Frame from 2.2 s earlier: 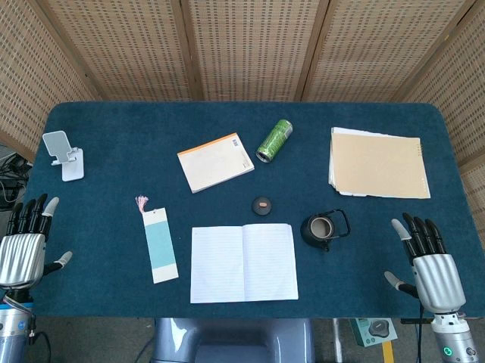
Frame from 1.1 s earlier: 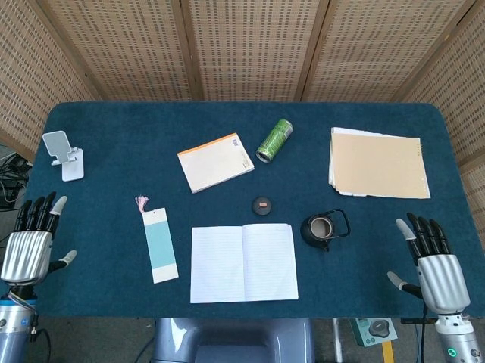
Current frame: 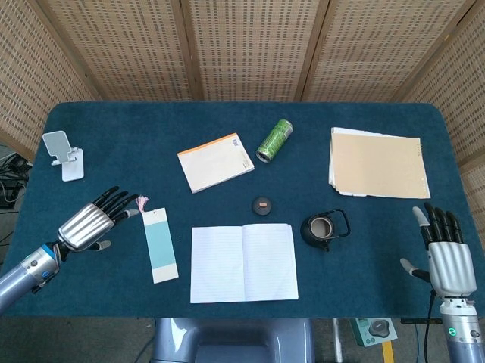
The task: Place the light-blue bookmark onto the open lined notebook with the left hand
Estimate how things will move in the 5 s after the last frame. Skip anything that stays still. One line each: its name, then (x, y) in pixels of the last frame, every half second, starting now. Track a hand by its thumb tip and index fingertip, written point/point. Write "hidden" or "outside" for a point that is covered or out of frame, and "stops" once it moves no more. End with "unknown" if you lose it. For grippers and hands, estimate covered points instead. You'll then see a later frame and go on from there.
light-blue bookmark with pink tassel: (160, 244) (160, 244) (160, 244) (160, 244) (159, 244) (159, 244) (159, 244) (159, 244) (159, 244) (171, 242) (193, 243)
left robot hand: (109, 243)/(138, 212) (131, 246)/(162, 222) (148, 247)/(177, 232) (159, 247)/(182, 238) (163, 247)/(181, 241) (163, 246)/(179, 243) (162, 246)/(178, 243) (162, 246)/(178, 243) (161, 246)/(177, 243) (172, 246)/(188, 243) (196, 248)/(211, 245)
right robot hand: (402, 259)/(415, 208) (408, 258)/(422, 206) (412, 257)/(427, 206) (413, 257)/(428, 206) (413, 257)/(428, 206) (412, 257)/(427, 206) (411, 258)/(426, 207) (410, 258)/(425, 207) (410, 259)/(423, 208) (410, 259)/(424, 208) (411, 258)/(427, 207)

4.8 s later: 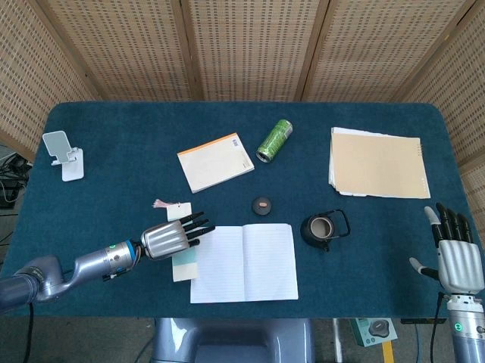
light-blue bookmark with pink tassel: (182, 240) (208, 247) (221, 256) (225, 260) (227, 262) (228, 262) (230, 262) stops
left robot hand: (183, 246)/(199, 243) (211, 253)/(226, 250) (225, 261)/(239, 260) (229, 265)/(244, 264) (231, 266)/(246, 266) (230, 267)/(250, 263) (222, 264)/(249, 256) (213, 262)/(237, 255) (214, 265)/(233, 261) stops

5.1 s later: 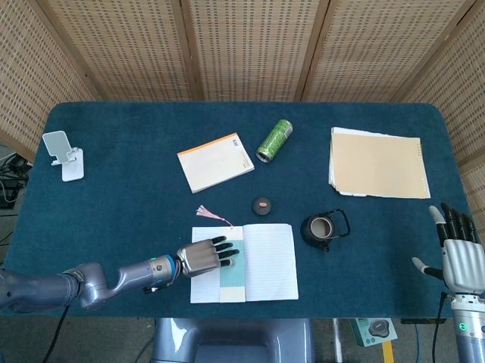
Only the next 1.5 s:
left robot hand: (217, 266)/(235, 262) (211, 255)/(233, 245) (172, 240)/(191, 208) (124, 240)/(133, 190)
right robot hand: (413, 258)/(430, 206) (413, 258)/(430, 206) (407, 260)/(422, 209) (401, 263)/(415, 211)

